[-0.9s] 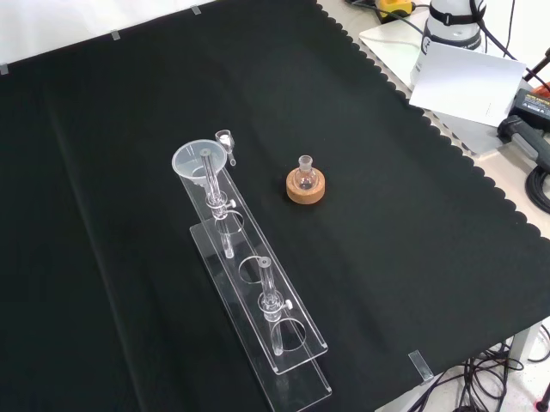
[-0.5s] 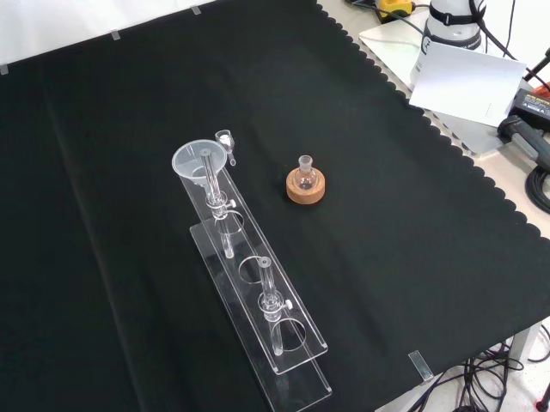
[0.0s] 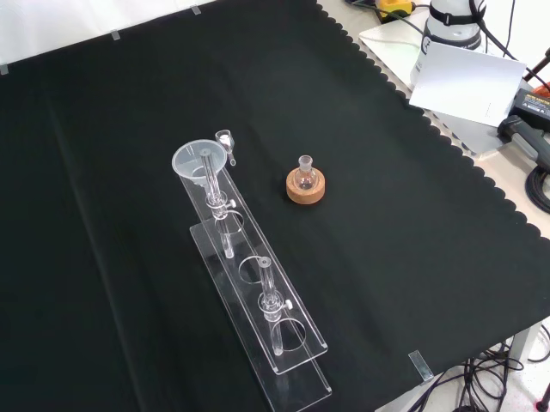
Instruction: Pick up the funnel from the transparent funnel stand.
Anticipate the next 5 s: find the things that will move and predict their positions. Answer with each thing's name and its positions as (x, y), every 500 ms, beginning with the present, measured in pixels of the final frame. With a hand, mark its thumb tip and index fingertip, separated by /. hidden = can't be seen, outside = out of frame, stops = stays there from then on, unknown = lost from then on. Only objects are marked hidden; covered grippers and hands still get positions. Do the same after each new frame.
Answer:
white five-fingered robot hand: outside outside outside outside (264, 18)/(166, 12) (258, 45)/(157, 44) (249, 73)/(148, 76) (246, 92)/(147, 101) (247, 111)/(149, 126) (249, 131)/(155, 152) (249, 146)/(157, 171)

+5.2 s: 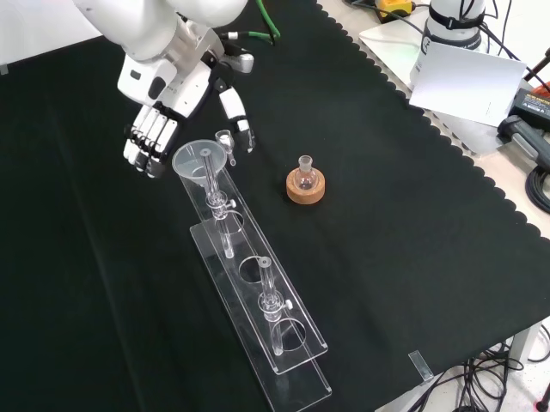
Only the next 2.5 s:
translucent plastic funnel: (200, 165) (200, 165) (200, 165) (201, 164) (202, 157) (198, 145)
white five-fingered robot hand: (247, 151)/(156, 176) (244, 156)/(156, 181) (240, 161)/(156, 186) (239, 162)/(166, 186) (237, 156)/(167, 177) (234, 146)/(162, 164)

